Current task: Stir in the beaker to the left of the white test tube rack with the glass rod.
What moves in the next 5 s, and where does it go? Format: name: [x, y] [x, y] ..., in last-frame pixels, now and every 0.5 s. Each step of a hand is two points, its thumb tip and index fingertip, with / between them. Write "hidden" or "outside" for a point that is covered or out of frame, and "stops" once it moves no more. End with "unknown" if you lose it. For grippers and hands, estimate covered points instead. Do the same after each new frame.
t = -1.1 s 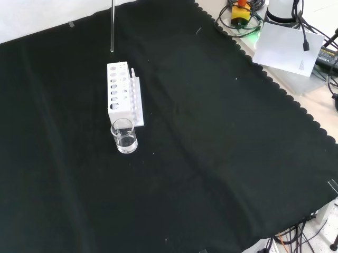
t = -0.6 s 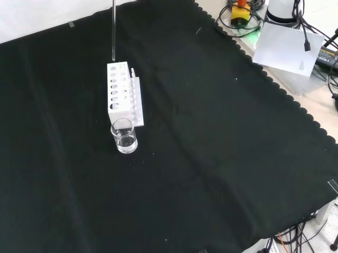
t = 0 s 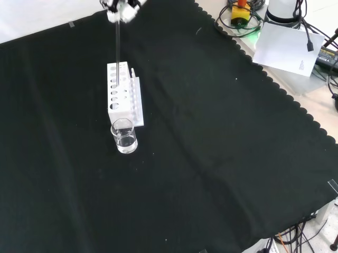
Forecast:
glass rod: [118, 47] [127, 70] [127, 84] [122, 94] [118, 105] [117, 113] [115, 110] [121, 109] [119, 112] [115, 112] [116, 112]
white five-fingered robot hand: [123, 19]/[114, 20] [132, 40]/[123, 41] [131, 55]/[123, 57] [125, 67]/[117, 71] [121, 80]/[112, 84] [120, 87]/[112, 92] [117, 85]/[109, 90] [122, 83]/[114, 88] [121, 86]/[113, 91] [117, 87]/[109, 92] [118, 87]/[110, 92]

